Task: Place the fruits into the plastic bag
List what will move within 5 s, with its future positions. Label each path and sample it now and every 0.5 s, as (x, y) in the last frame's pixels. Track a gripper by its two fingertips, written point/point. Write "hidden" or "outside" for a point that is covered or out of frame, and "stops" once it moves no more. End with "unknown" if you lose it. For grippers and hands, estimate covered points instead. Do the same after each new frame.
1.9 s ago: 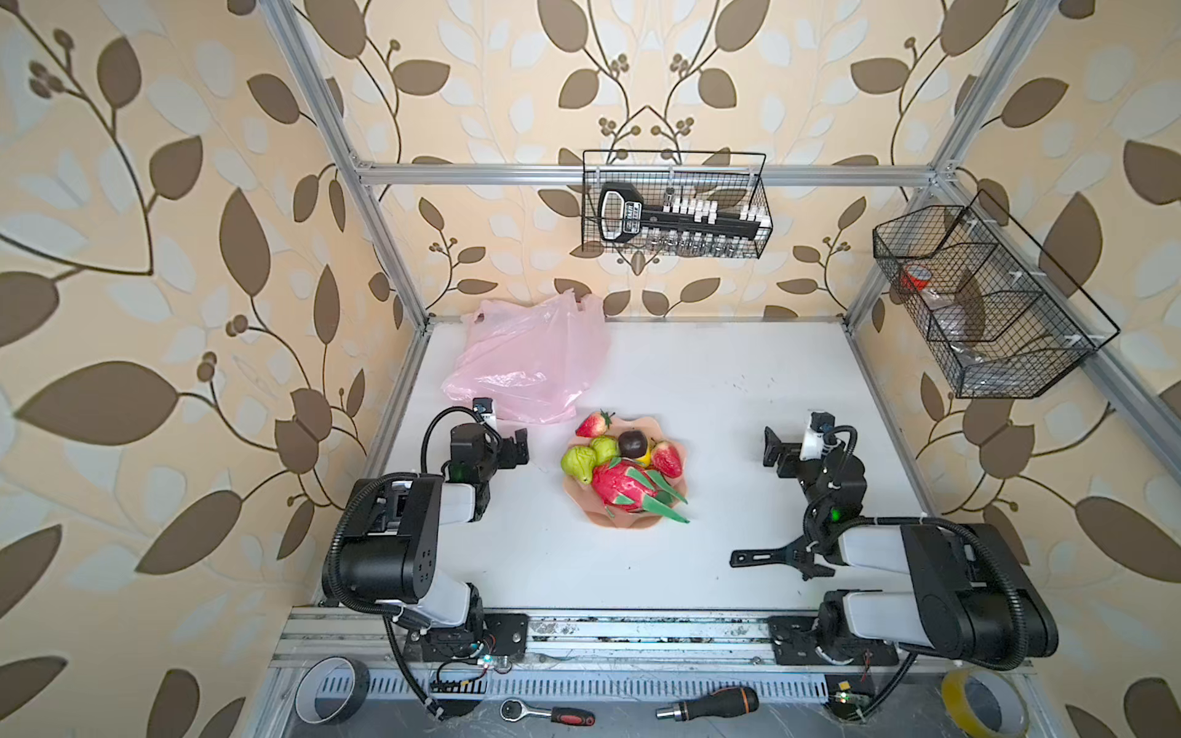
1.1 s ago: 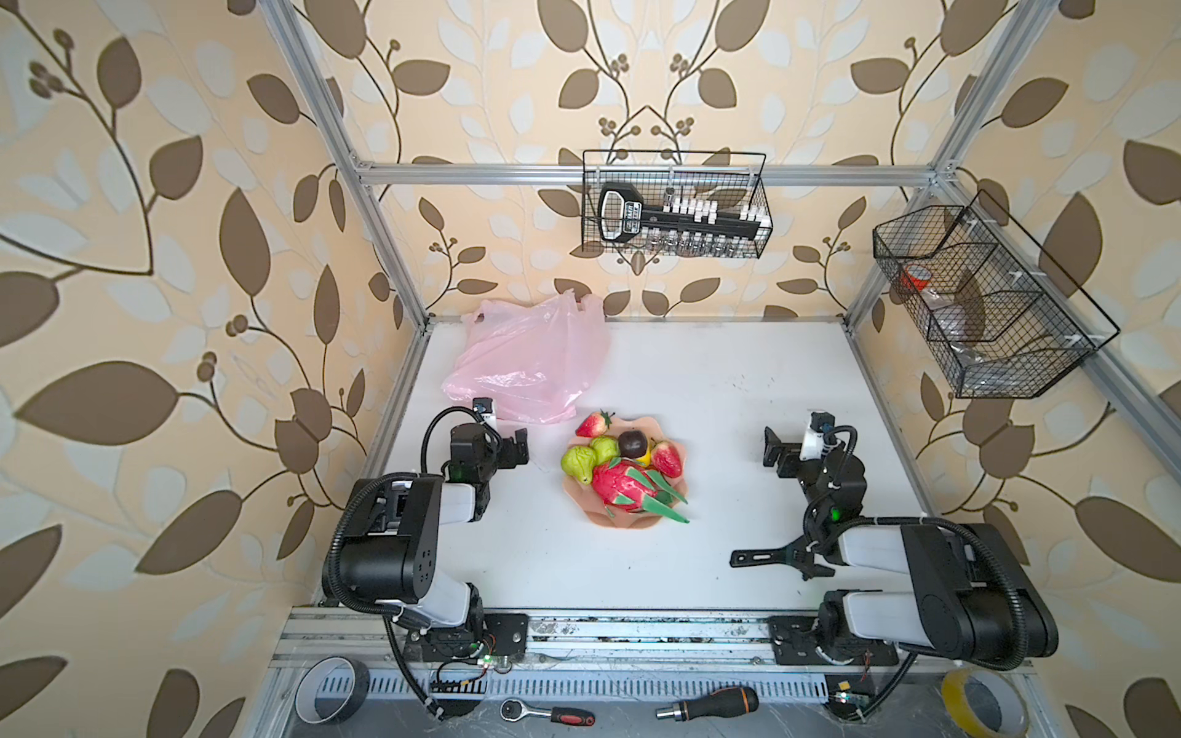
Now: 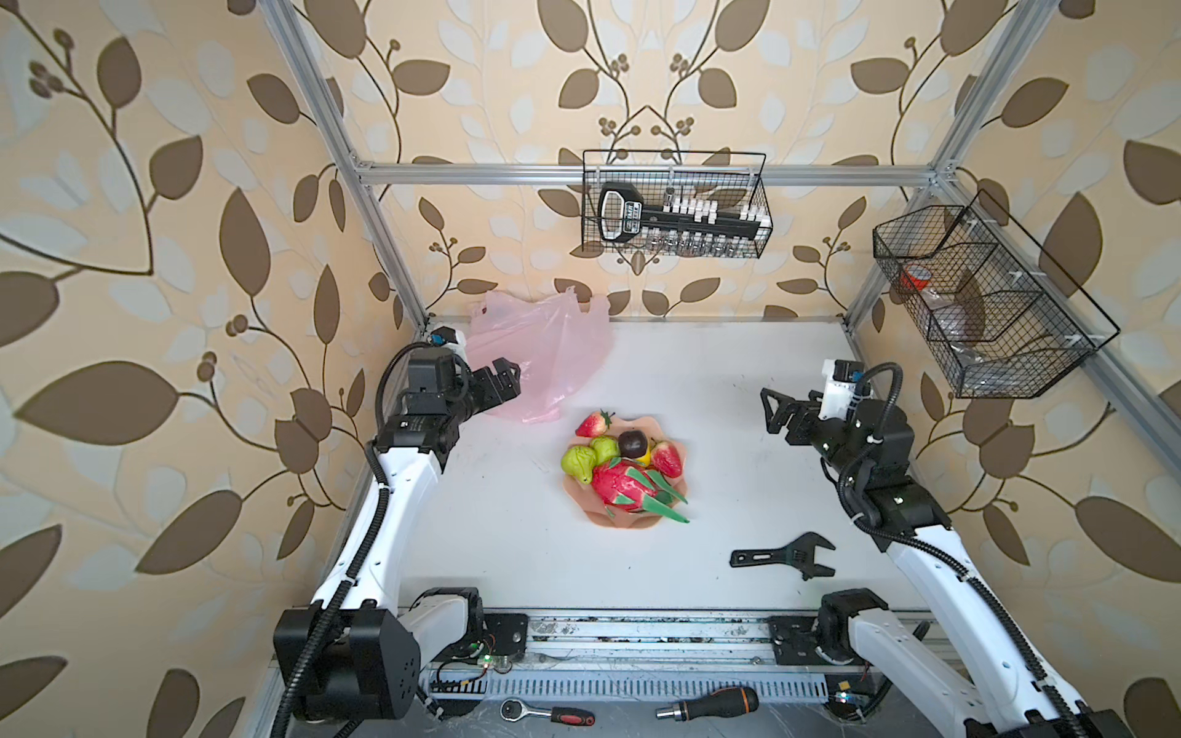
pink plastic bag: (533, 356) (533, 356) (533, 356) (535, 356) (550, 341) (555, 366) (547, 375) (536, 375) (533, 376) (520, 374) (520, 384)
robot's left gripper: (476, 385)/(517, 368) (506, 444)/(540, 416) (522, 434)/(552, 402) (530, 425)/(550, 386) (541, 397)/(544, 393) (543, 418)/(545, 417) (516, 423)/(518, 423) (491, 407)/(493, 407) (491, 415)/(493, 415) (486, 417)/(488, 417) (419, 394)/(464, 373)
robot's right gripper: (762, 392)/(807, 394) (706, 444)/(732, 448) (694, 447)/(721, 451) (701, 443)/(729, 443) (693, 413)/(721, 415) (655, 381)/(683, 381) (605, 360)/(636, 355) (610, 355)/(643, 360) (607, 366)/(633, 378) (609, 366)/(610, 367) (585, 344)/(586, 345)

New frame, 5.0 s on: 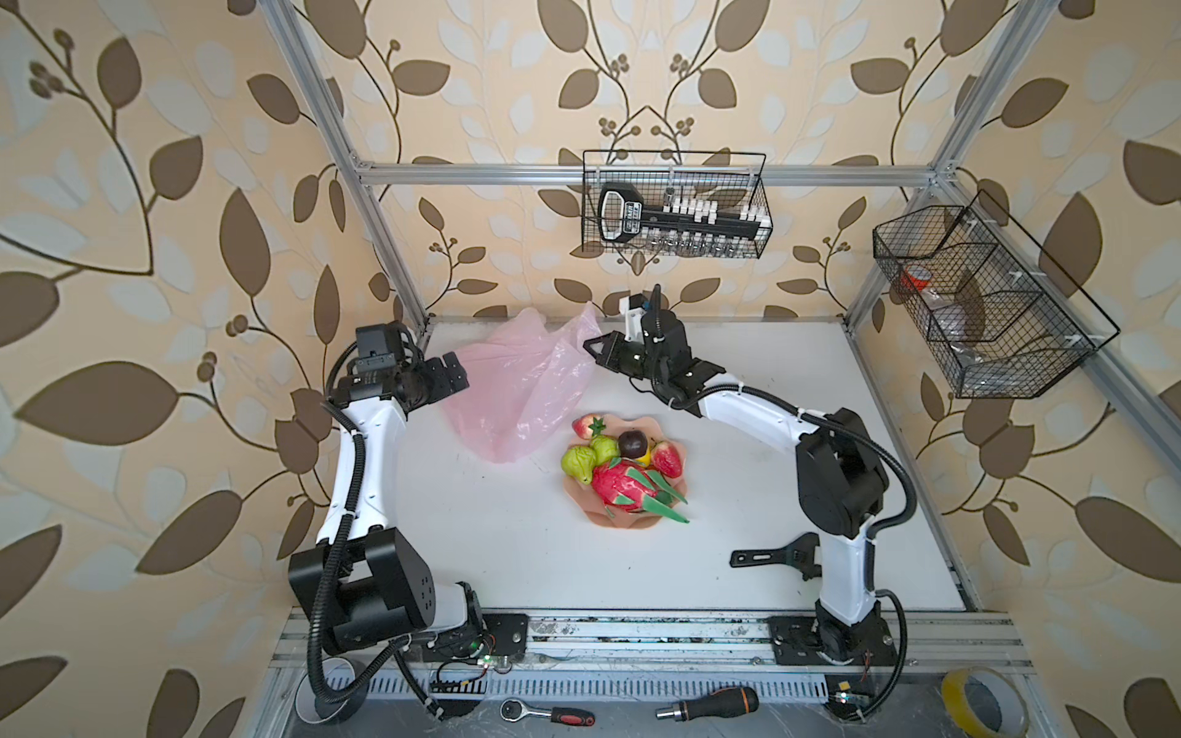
pink plastic bag: (520, 384) (522, 403) (524, 422) (525, 436) (522, 435) (515, 423) (507, 410) (504, 412) (505, 425) (504, 442) (505, 454)
robot's left gripper: (419, 394)/(464, 373) (443, 372)/(472, 333) (511, 381)/(546, 348) (532, 392)/(570, 367) (537, 392)/(539, 391) (520, 365)/(522, 365) (503, 373)/(505, 373) (493, 360)/(495, 360) (489, 369)/(491, 369) (496, 381)/(536, 372) (521, 412)/(562, 403)
robot's right gripper: (585, 344)/(586, 345) (591, 370)/(591, 371) (583, 384)/(584, 384) (585, 392)/(586, 392) (592, 395)/(592, 395) (583, 412)/(596, 419) (645, 403)/(671, 405) (566, 381)/(594, 380) (533, 407)/(559, 406) (530, 499)/(554, 485) (596, 499)/(626, 480)

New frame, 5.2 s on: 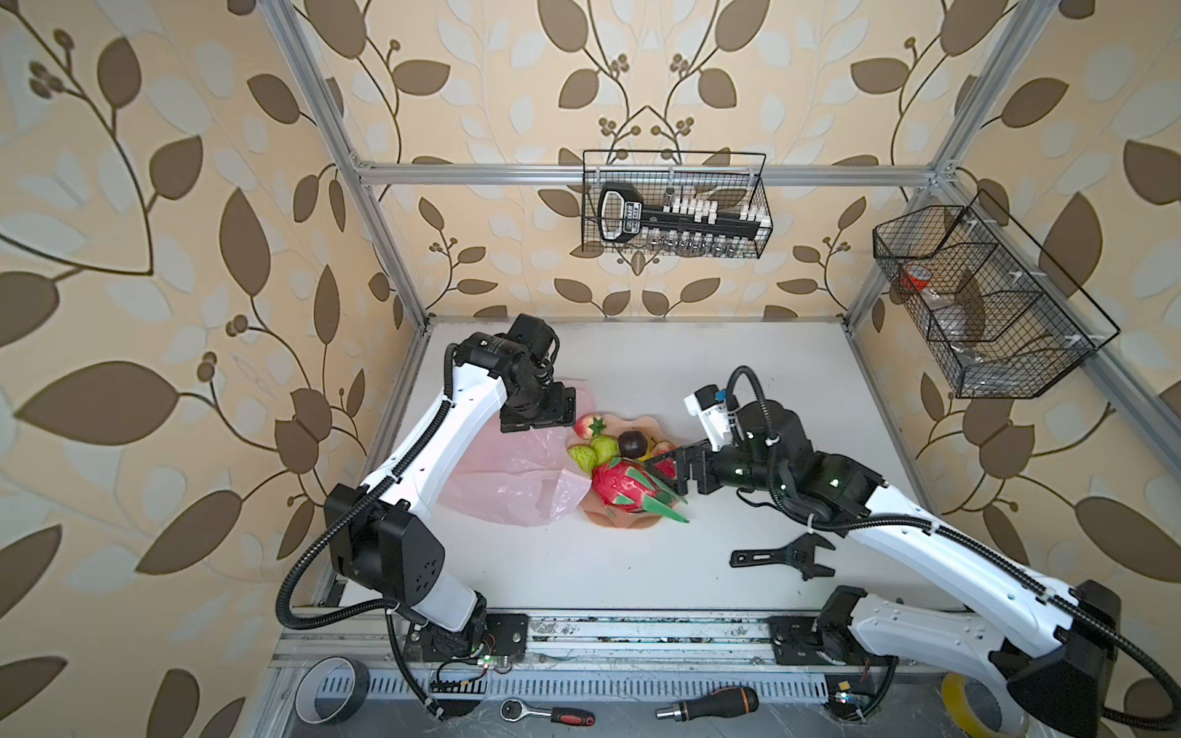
robot's left gripper: (529, 425)/(572, 421) (524, 448)/(563, 447) (517, 465)/(554, 467) (520, 473)/(555, 477) (520, 476)/(555, 484) (520, 478)/(553, 487) (532, 483)/(544, 487) (534, 487)/(536, 488) (532, 477)/(534, 477) (518, 469)/(550, 476) (511, 484)/(545, 495)
robot's right gripper: (644, 468)/(676, 456) (671, 474)/(705, 468) (668, 477)/(702, 472) (661, 476)/(695, 472) (657, 477)/(691, 473) (655, 476)/(689, 472) (651, 474)/(684, 470) (643, 463)/(675, 461) (635, 452)/(668, 449) stops

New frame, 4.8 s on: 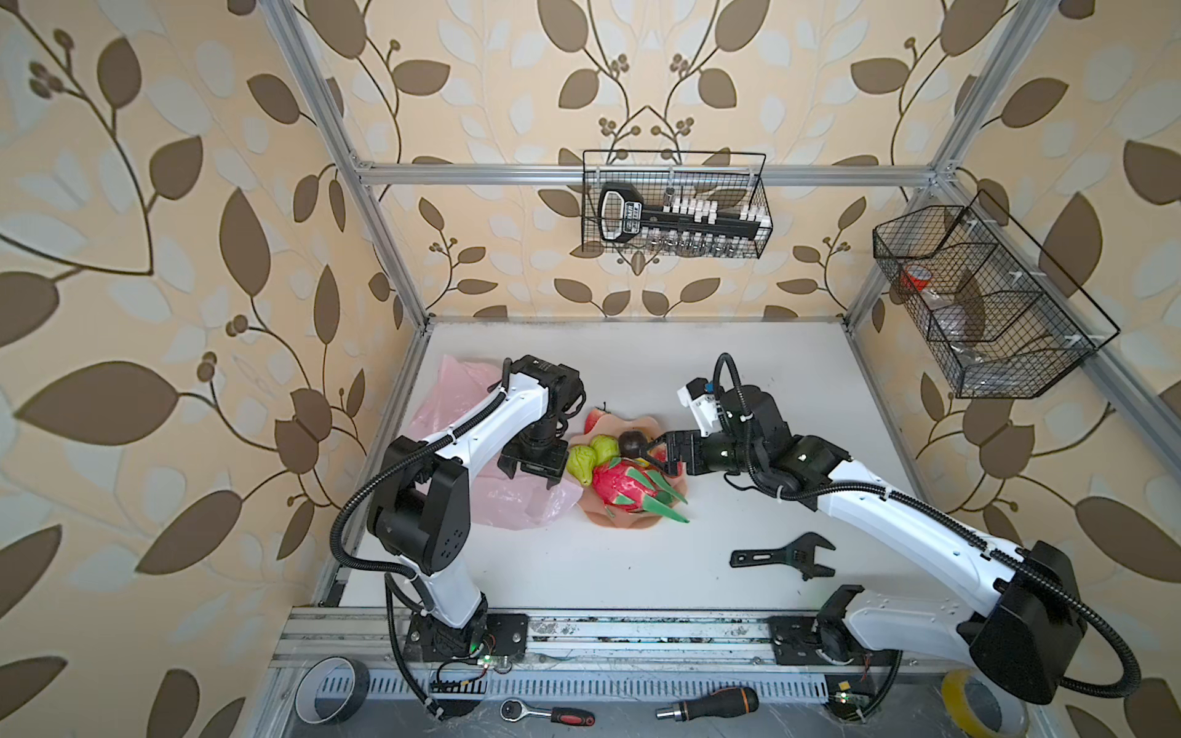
robot's left gripper: (514, 477)/(548, 487) (520, 485)/(532, 489) (504, 459)/(506, 459) (492, 444)/(494, 444) stops
robot's right gripper: (641, 453)/(673, 450) (641, 453)/(674, 450) (598, 464)/(630, 454) (543, 462)/(573, 452) (566, 388)/(604, 383) (578, 415)/(615, 403) (579, 420)/(615, 403) (579, 424)/(612, 404) (584, 416)/(608, 401) (591, 393)/(612, 384) (585, 403)/(615, 391)

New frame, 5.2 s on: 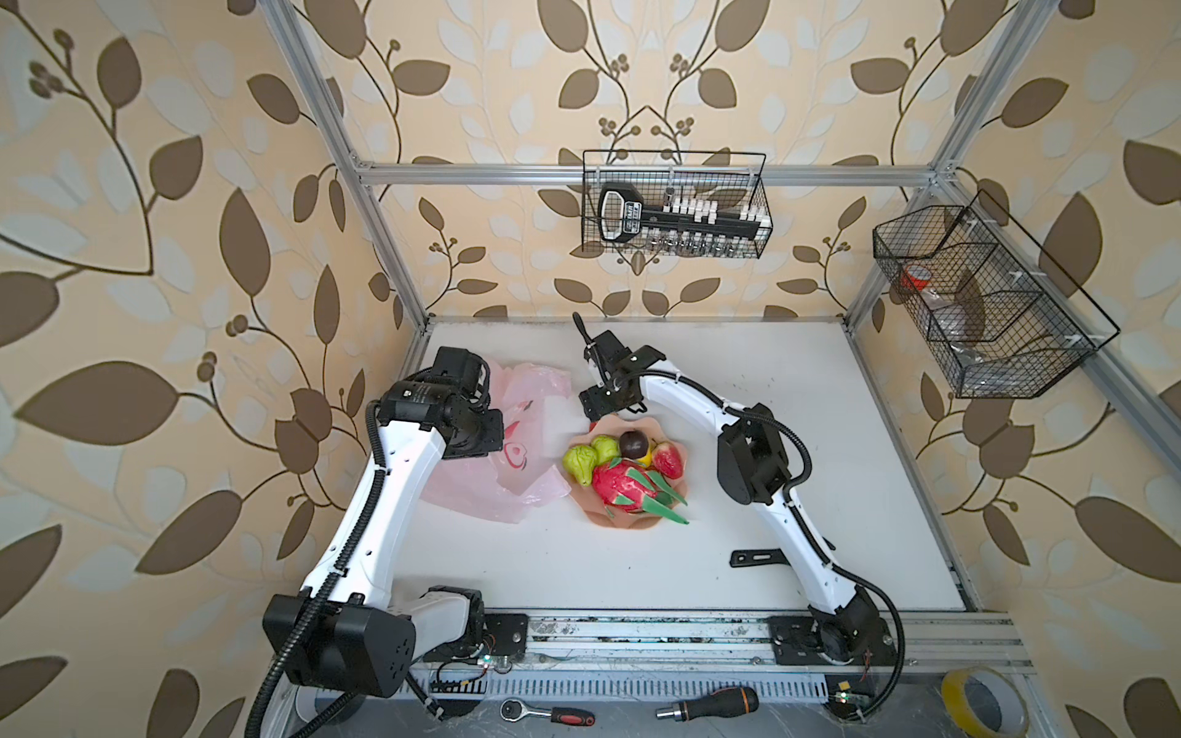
red strawberry: (600, 419) hidden hidden (611, 406) (600, 397) (572, 424) (528, 456) hidden hidden hidden hidden
robot's left gripper: (485, 444)/(487, 444) (487, 446)/(489, 446) (488, 449)/(490, 449) (489, 449)/(490, 449) (493, 445)/(495, 444) (493, 443)/(495, 442) (499, 437)/(501, 436) (507, 432)/(509, 431) (508, 432)/(510, 432) (504, 435)/(505, 434) (505, 445)/(507, 445)
robot's right gripper: (587, 413)/(617, 400) (591, 422)/(619, 409) (591, 421)/(612, 411) (596, 401)/(616, 396) (602, 366)/(622, 368) (558, 405)/(574, 413) (509, 445)/(524, 456) (459, 458)/(473, 472) (466, 457)/(490, 483) (500, 442)/(526, 468) (523, 428)/(551, 448)

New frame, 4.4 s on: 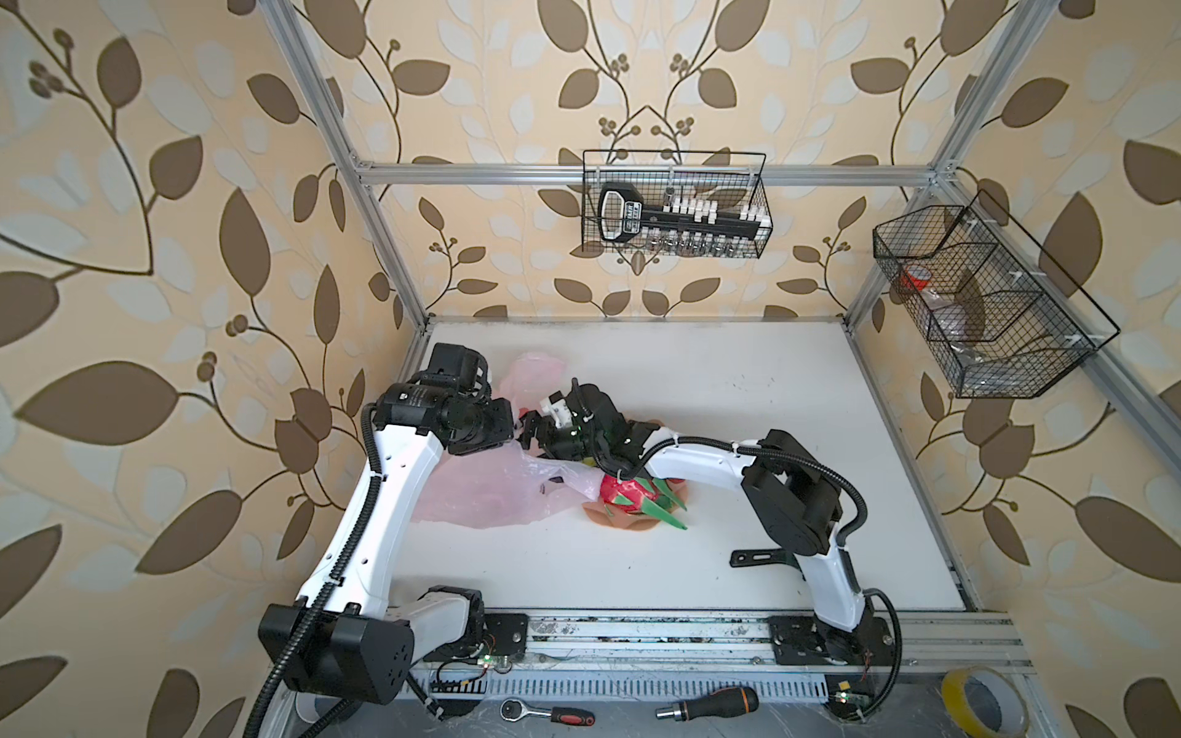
dark purple plum: hidden hidden hidden (638, 445) (638, 444) (638, 441) (637, 430) (636, 421) (633, 430) hidden hidden
robot's right gripper: (496, 441)/(521, 467) (521, 431)/(548, 452) (558, 430)/(595, 434) (617, 435)/(660, 426) (621, 444)/(659, 434) (626, 443)/(650, 437) (624, 430)/(648, 427) (627, 416)/(649, 418) (617, 426)/(635, 434) (565, 439)/(581, 449) (492, 466)/(509, 478)

